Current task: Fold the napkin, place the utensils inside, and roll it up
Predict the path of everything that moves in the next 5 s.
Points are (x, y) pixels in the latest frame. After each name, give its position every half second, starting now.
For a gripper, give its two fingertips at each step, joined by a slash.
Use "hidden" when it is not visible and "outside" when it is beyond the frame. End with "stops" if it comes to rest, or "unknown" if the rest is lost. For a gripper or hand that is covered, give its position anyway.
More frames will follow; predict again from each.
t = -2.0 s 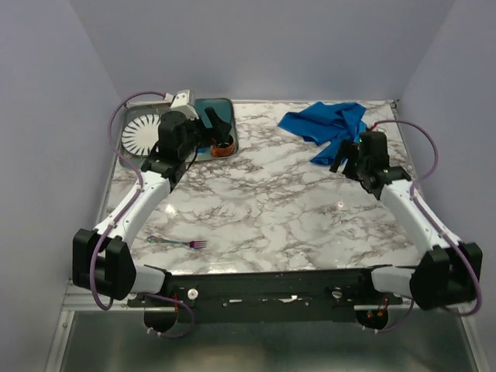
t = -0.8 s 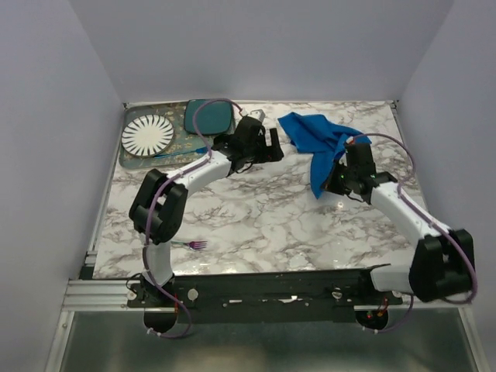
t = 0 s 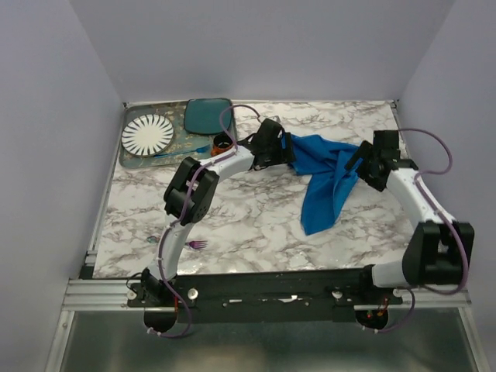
blue cloth napkin: (325, 177) (325, 177) (325, 177) (325, 168) (317, 150) (308, 171) (302, 189) stops
robot's left gripper: (275, 162)/(294, 160) (280, 156)/(299, 152) (293, 154)/(294, 154) (294, 136)/(294, 136) (268, 93)/(268, 93) (276, 97)/(276, 97) (251, 113)/(269, 117) (284, 192)/(291, 194) (289, 214)/(294, 216) (291, 213)/(299, 217) (219, 168)/(235, 165)
robot's right gripper: (349, 168)/(369, 182) (346, 157)/(360, 166) (343, 157)/(351, 163) (358, 150)/(358, 150) (397, 151)/(397, 151) (383, 165)/(383, 165) (372, 168)/(389, 176) (343, 201)/(353, 207) (349, 196)/(357, 203) (348, 196)/(361, 204) (273, 200)/(288, 198)

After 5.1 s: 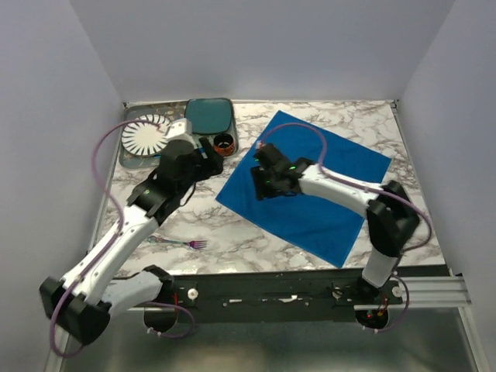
blue cloth napkin: (305, 187) (305, 187) (305, 187) (305, 187) (310, 187) (322, 188) (330, 185) (336, 181) (339, 180) stops
robot's left gripper: (204, 163)/(223, 158) (167, 167)/(188, 159) (165, 167)/(186, 159) (165, 167)/(186, 159) (179, 169)/(199, 163) (219, 175)/(234, 173) (230, 174)/(248, 173) (234, 170)/(252, 170) (238, 170)/(257, 172) stops
robot's right gripper: (258, 197)/(272, 193) (211, 188)/(221, 185) (211, 200)/(219, 197) (217, 198)/(219, 197) (244, 193)/(244, 193) (318, 169)/(318, 169) (344, 162)/(344, 162) (365, 156)/(365, 156) (375, 154)/(375, 154) (378, 155)/(378, 155) (380, 155)/(380, 155)

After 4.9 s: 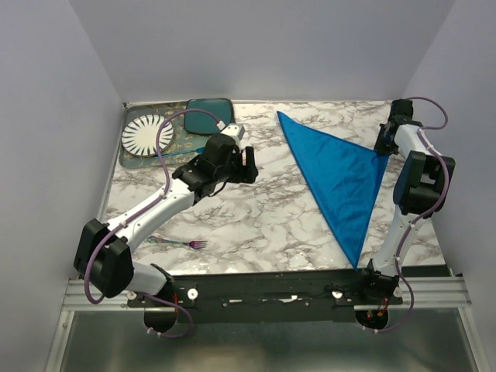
robot's left gripper: (238, 170)/(257, 172) (238, 170)/(257, 173) (239, 171)/(258, 173) (242, 169)/(261, 171) (294, 139)/(297, 138) (300, 125)/(300, 125) (284, 124)/(284, 124) (275, 124)/(275, 124) (268, 128)/(268, 128) (261, 145)/(261, 145) (263, 150)/(263, 150)
robot's right gripper: (379, 155)/(379, 155) (381, 153)/(381, 153) (381, 153)/(381, 153) (381, 150)/(390, 154) (367, 164)/(379, 172) (320, 179)/(326, 182) (316, 191)/(321, 195) (320, 195)/(326, 198) (344, 189)/(348, 192) (350, 179)/(354, 182) (359, 180)/(363, 183)

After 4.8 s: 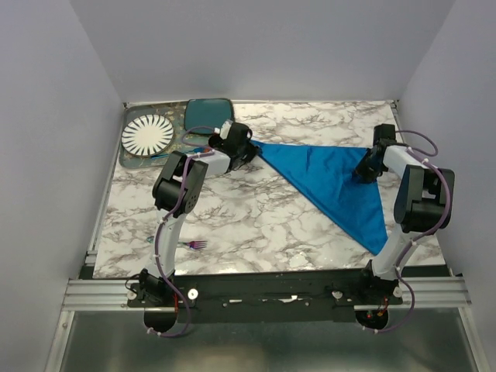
iridescent metal fork: (177, 243) (177, 243) (177, 243) (177, 243) (177, 243) (196, 232) (242, 213) (245, 224) (247, 231) (248, 228) (247, 224)
robot's left gripper: (259, 150)/(259, 150) (269, 146)/(273, 144) (217, 124)/(231, 119) (181, 180)/(197, 175) (179, 176)/(195, 172) (185, 171)/(206, 168) (233, 185)/(249, 189) (257, 208)/(267, 214) (269, 212)/(273, 215) (265, 219)/(271, 226) (269, 220)/(269, 220)
robot's right gripper: (354, 179)/(358, 182) (357, 178)/(363, 181) (278, 183)/(295, 182) (205, 246)/(219, 241) (200, 248)/(206, 247) (226, 227)/(226, 227) (272, 209)/(272, 209) (276, 218)/(276, 218) stops

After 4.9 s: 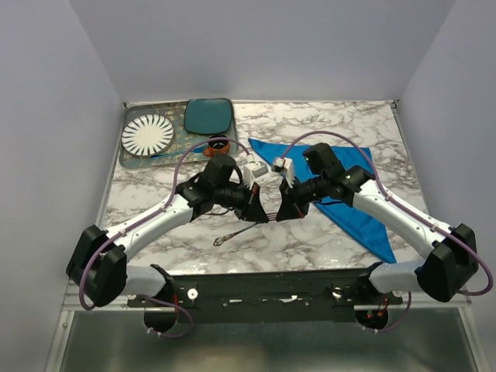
iridescent metal fork: (246, 229) (248, 204) (250, 193) (246, 189) (263, 184) (295, 181) (314, 186) (316, 192) (317, 193) stops
robot's left gripper: (269, 220)/(269, 220) (259, 184)/(259, 184) (254, 169)/(254, 169) (245, 168)/(245, 168) (243, 169)/(243, 169) (209, 166)/(229, 161) (212, 172)/(232, 170) (213, 173)/(234, 172) (214, 174)/(235, 173) stops
robot's right gripper: (276, 219)/(276, 219) (274, 202)/(292, 199) (245, 197)/(256, 196) (240, 189)/(242, 189) (242, 191)/(242, 191) (303, 175)/(303, 175) (312, 188)/(312, 188) (314, 195)/(314, 195) (315, 196)/(315, 196) stops

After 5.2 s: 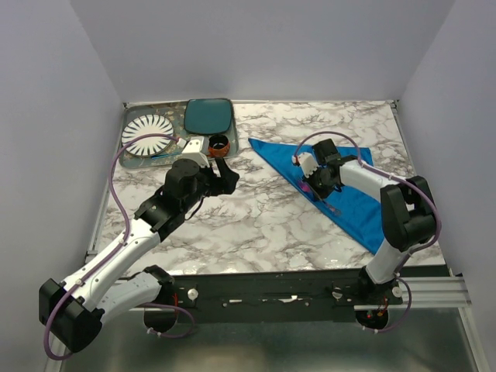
blue cloth napkin: (336, 181) (336, 181) (336, 181) (336, 181) (336, 181) (336, 181) (336, 181) (336, 181) (338, 183) (343, 188) (346, 191)
robot's left gripper: (218, 175)/(238, 175) (219, 174)/(239, 175) (219, 174)/(239, 175) (224, 171)/(243, 169) (246, 158)/(257, 154) (249, 151)/(256, 147) (249, 147)/(253, 144) (251, 142)/(253, 140) (255, 141)/(255, 141) (291, 140)/(291, 140) (307, 153)/(307, 153)
robot's right gripper: (316, 198)/(316, 198) (316, 192)/(316, 192) (316, 195)/(317, 193) (313, 178)/(320, 175) (315, 174)/(325, 174) (319, 180)/(329, 180) (319, 178)/(330, 178) (321, 177)/(332, 176) (323, 175)/(335, 175) (332, 184)/(340, 187) (327, 197)/(329, 198)

